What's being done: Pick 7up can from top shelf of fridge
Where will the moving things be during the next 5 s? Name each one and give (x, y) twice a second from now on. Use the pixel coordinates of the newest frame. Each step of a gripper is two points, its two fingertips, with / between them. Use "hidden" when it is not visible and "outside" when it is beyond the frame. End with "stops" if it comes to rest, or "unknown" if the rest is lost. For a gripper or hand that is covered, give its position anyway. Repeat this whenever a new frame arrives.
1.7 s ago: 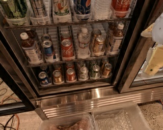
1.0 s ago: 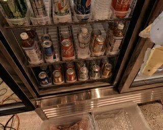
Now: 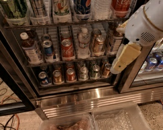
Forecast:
robot gripper with yellow fingers: (112, 72)/(116, 29) (114, 71)/(118, 28) (107, 68)/(116, 26) (91, 64)/(104, 23) (78, 63)/(93, 22) (69, 63)/(85, 21) (65, 59)/(85, 19) (57, 53)/(83, 18) (51, 46)/(82, 15) (44, 41)/(82, 12) (37, 34)/(79, 12)

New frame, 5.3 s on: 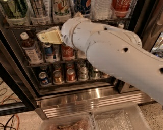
robot gripper with yellow fingers: (37, 34)/(79, 12) (36, 34)/(79, 11) (40, 34)/(84, 13) (39, 33)/(84, 16) (40, 29)/(80, 15) (42, 23)/(73, 13) (44, 17)/(67, 11) (44, 16)/(71, 9) (49, 12)/(74, 7) (49, 10)/(73, 5) (49, 7)/(73, 2)

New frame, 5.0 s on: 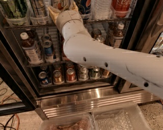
white and green 7up can: (62, 9) (62, 9) (62, 9) (62, 9) (62, 9) (62, 8) (63, 7) (63, 3) (63, 2) (63, 1) (64, 0)
robot gripper with yellow fingers: (49, 7)/(73, 2) (50, 6)/(72, 1) (51, 6)/(72, 1) (51, 6)/(71, 2) (51, 6)/(71, 2) (51, 6)/(71, 2) (51, 5)/(71, 1) (51, 2)/(72, 0) (50, 0)/(72, 0) stops

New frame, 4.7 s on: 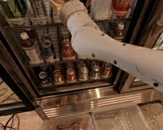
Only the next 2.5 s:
white and green 7up can: (63, 0) (64, 0) (65, 1) (68, 4) (69, 12) (70, 18)
robot gripper with yellow fingers: (51, 0)/(73, 0) (51, 0)/(74, 0) (52, 0)/(76, 0) (55, 3)/(78, 0) (57, 13)/(79, 7) (58, 21)/(79, 15)

